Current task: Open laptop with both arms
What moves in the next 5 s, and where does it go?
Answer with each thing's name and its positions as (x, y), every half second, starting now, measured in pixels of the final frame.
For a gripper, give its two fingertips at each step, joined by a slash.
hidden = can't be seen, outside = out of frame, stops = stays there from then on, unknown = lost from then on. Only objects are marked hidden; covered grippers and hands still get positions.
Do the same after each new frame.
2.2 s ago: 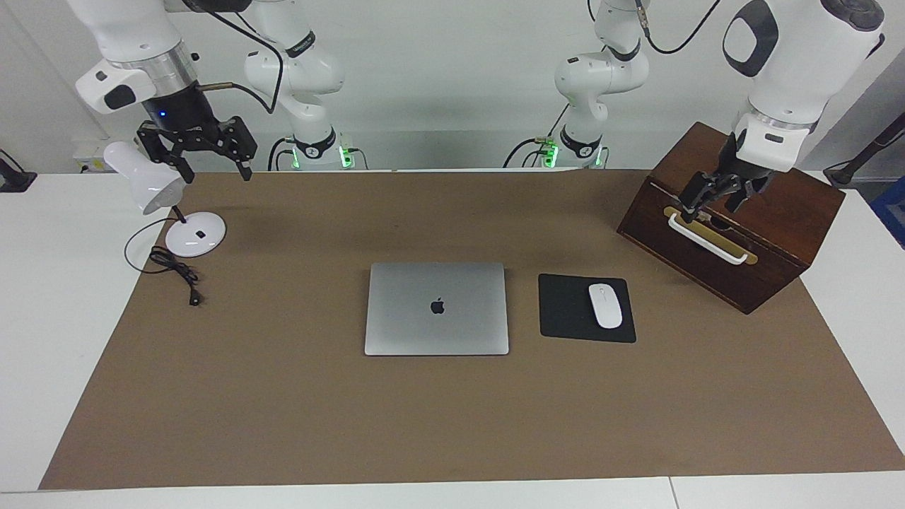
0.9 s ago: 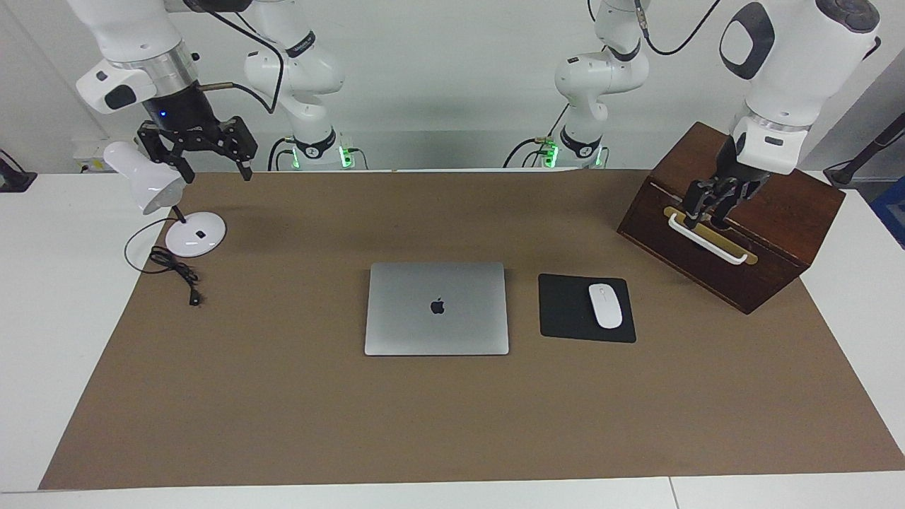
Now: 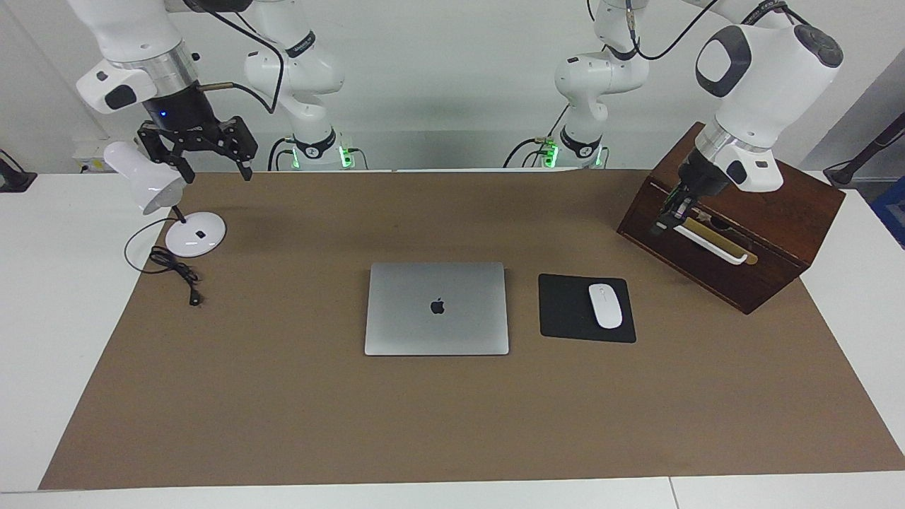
robot's left gripper: (645, 232)/(645, 231) (636, 231)/(636, 231) (615, 229)/(614, 229) (607, 244)/(607, 244) (575, 250)/(575, 250) (549, 247)/(549, 246) (544, 247)/(544, 247) (525, 250)/(524, 249) (509, 255)/(509, 255) (507, 265)/(506, 265) (505, 271)/(505, 271)
robot's right gripper: (193, 180)/(247, 178) (196, 180)/(250, 177) (196, 180)/(250, 178) (195, 180)/(249, 178) (195, 180)/(249, 178) (189, 178)/(244, 176) (182, 158)/(238, 156) stops

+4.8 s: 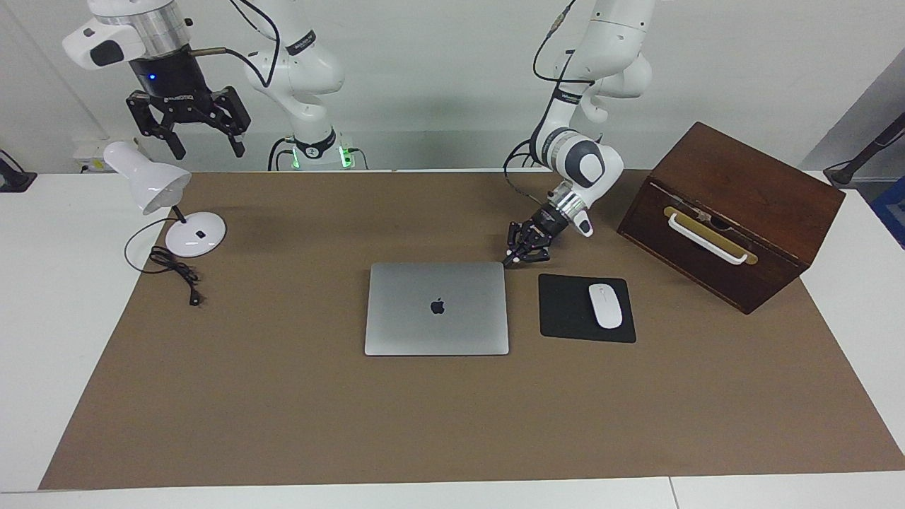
robot's right gripper: (183, 156)/(238, 154) (184, 156)/(240, 154) (185, 156)/(240, 154) (189, 156)/(245, 153) (196, 151)/(253, 147) (237, 153)/(294, 144) (316, 181)/(365, 163) (363, 197)/(398, 175) (400, 213)/(420, 192) (421, 225)/(430, 206) (433, 247)/(435, 228)

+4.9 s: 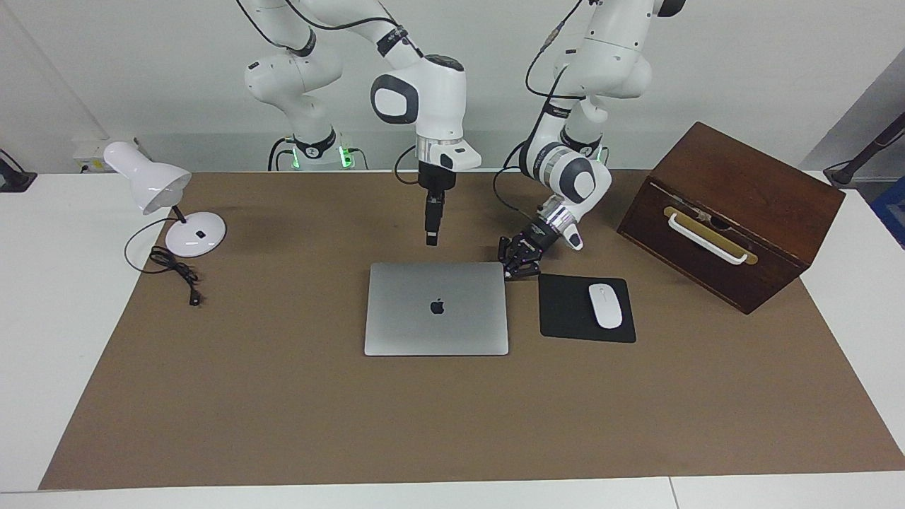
robot's right gripper: (432, 244)/(435, 225) (444, 258)/(441, 239) (448, 271)/(443, 251) (444, 278)/(438, 259) (440, 288)/(435, 268) (446, 290)/(438, 272) (445, 295)/(438, 276) (440, 299)/(435, 281) stops

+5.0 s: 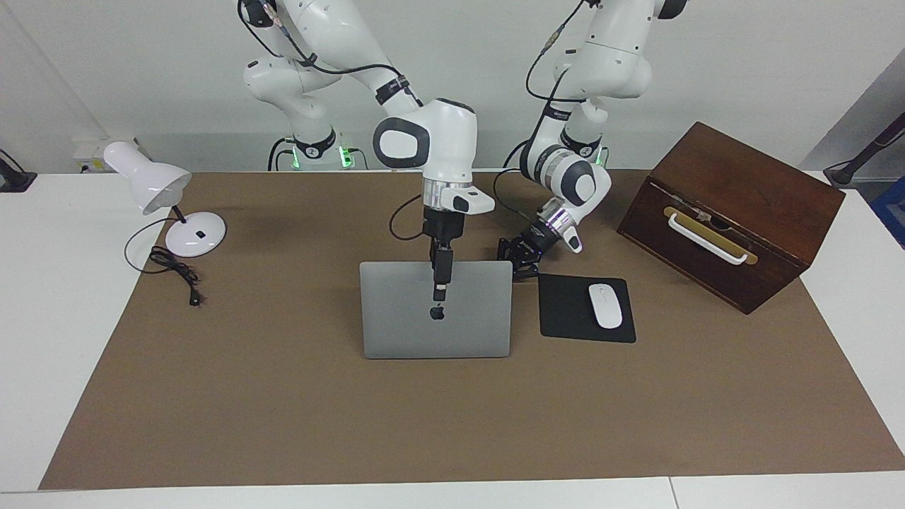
robot's left gripper: (496, 286)/(495, 286) (496, 286)/(495, 286) (496, 286)/(495, 286) (496, 286)/(495, 286) (496, 289)/(496, 289) (496, 291)/(496, 291) (497, 293)/(497, 292) (502, 297)/(502, 296) (515, 297)/(514, 297) (552, 311)/(552, 311) (617, 327)/(617, 327)
robot's right gripper: (439, 300)/(436, 283) (437, 303)/(434, 287) (434, 307)/(432, 291) (432, 312)/(428, 298) (419, 325)/(417, 311) (414, 317)/(417, 300) (421, 266)/(430, 251) (393, 201)/(419, 187) (316, 160)/(369, 146) (244, 144)/(305, 134) (207, 140)/(265, 137)

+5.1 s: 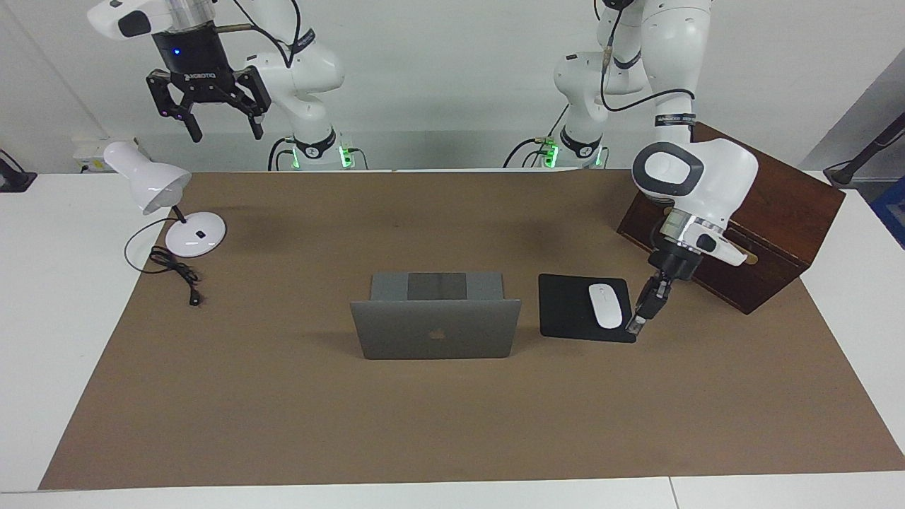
robot's left gripper: (635, 333)/(635, 333) (681, 336)/(682, 336) (707, 285)/(707, 285) (702, 214)/(711, 211) (688, 199)/(722, 188) (702, 208)/(738, 195) (695, 213)/(733, 200) (696, 208)/(736, 198) (702, 201)/(743, 192) (689, 197)/(733, 190) (693, 197)/(738, 190)
robot's right gripper: (199, 139)/(257, 137) (185, 149)/(239, 151) (194, 172)/(246, 174) (205, 178)/(258, 178) (210, 180)/(262, 179) (212, 189)/(263, 188) (206, 190)/(257, 189) (197, 191)/(249, 189) (193, 188)/(246, 186) (194, 197)/(247, 194) (189, 189)/(243, 187)

